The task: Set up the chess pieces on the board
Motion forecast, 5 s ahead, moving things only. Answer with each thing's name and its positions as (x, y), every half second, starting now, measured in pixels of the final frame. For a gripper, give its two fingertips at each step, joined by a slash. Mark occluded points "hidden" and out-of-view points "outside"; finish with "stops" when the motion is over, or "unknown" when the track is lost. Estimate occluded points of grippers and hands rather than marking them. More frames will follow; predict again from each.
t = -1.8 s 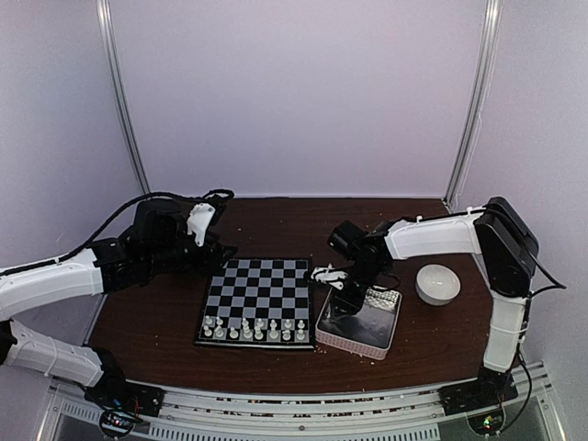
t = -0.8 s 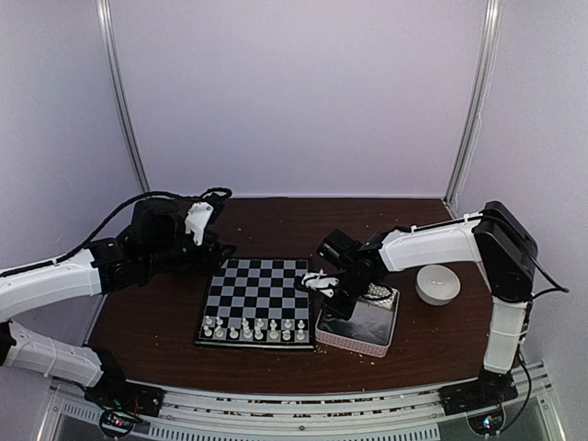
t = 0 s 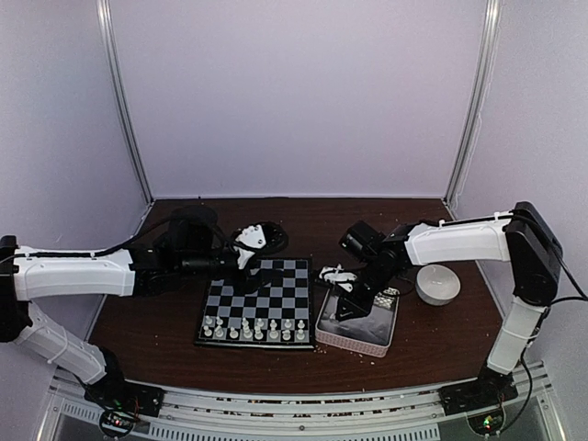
white chess pawn: hidden hidden hidden (332, 315) hidden hidden hidden hidden hidden hidden (332, 263)
robot's left gripper: (278, 252)/(286, 274) (281, 251)/(289, 275) (281, 255)/(288, 278) (312, 291)/(311, 312) (336, 314)/(330, 333) (335, 311)/(330, 327) (333, 317)/(331, 323) (334, 312)/(331, 323) (333, 315)/(332, 319) (336, 292)/(337, 296) (331, 264)/(333, 266)
robot's right gripper: (338, 319)/(340, 314) (332, 320)/(334, 315) (334, 321)/(335, 319) (338, 317)/(339, 316) (335, 322)/(336, 322) (335, 324)/(335, 323) (334, 324)/(335, 323) (334, 322)/(334, 321) (336, 320)/(336, 319) (348, 291)/(349, 284) (340, 270)/(343, 265)

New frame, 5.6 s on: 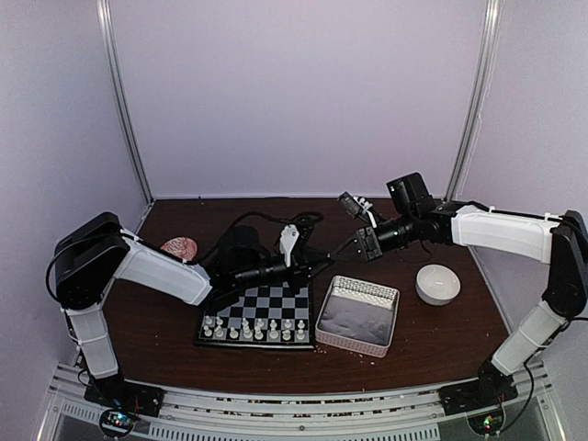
white chess pawn: (329, 256) (328, 255) (323, 253) (295, 258) (257, 292) (259, 294) (261, 300) (263, 307) (265, 315) (263, 323) (263, 326)
chessboard with white pieces: (257, 302) (257, 302) (257, 302) (257, 302) (257, 302) (257, 302) (265, 303) (276, 303) (286, 304) stops
pink plastic basket: (357, 316) (357, 316) (357, 316) (357, 316) (357, 316) (357, 316) (364, 316) (373, 317) (383, 317) stops
robot's left gripper: (331, 257)/(332, 260) (328, 255)/(330, 257) (317, 257)/(325, 267) (217, 220)/(232, 225) (173, 283)/(176, 282) (195, 305)/(195, 305) (212, 306)/(213, 306) (226, 317)/(227, 317) (217, 313)/(219, 313) stops
robot's right gripper: (331, 256)/(333, 255) (332, 258)/(333, 258) (334, 254)/(335, 254) (297, 263)/(297, 261) (259, 292)/(259, 289) (262, 294)/(262, 291) (270, 303)/(270, 300) (273, 296)/(273, 294) (271, 315)/(271, 312) (269, 320)/(269, 316) (268, 324)/(268, 320)

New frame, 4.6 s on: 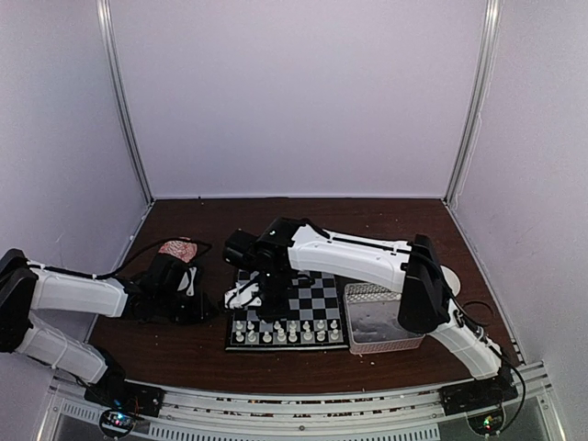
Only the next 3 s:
robot's left gripper: (215, 314)/(217, 313) (215, 313)/(217, 313) (215, 314)/(217, 313) (214, 317)/(216, 316) (214, 317)/(216, 316) (206, 305)/(212, 304) (179, 209)/(212, 217)
robot's right gripper: (269, 321)/(269, 318) (268, 324)/(267, 320) (268, 324)/(268, 321) (268, 324)/(267, 322) (264, 324)/(263, 322) (266, 323)/(265, 311) (302, 236)/(315, 196)

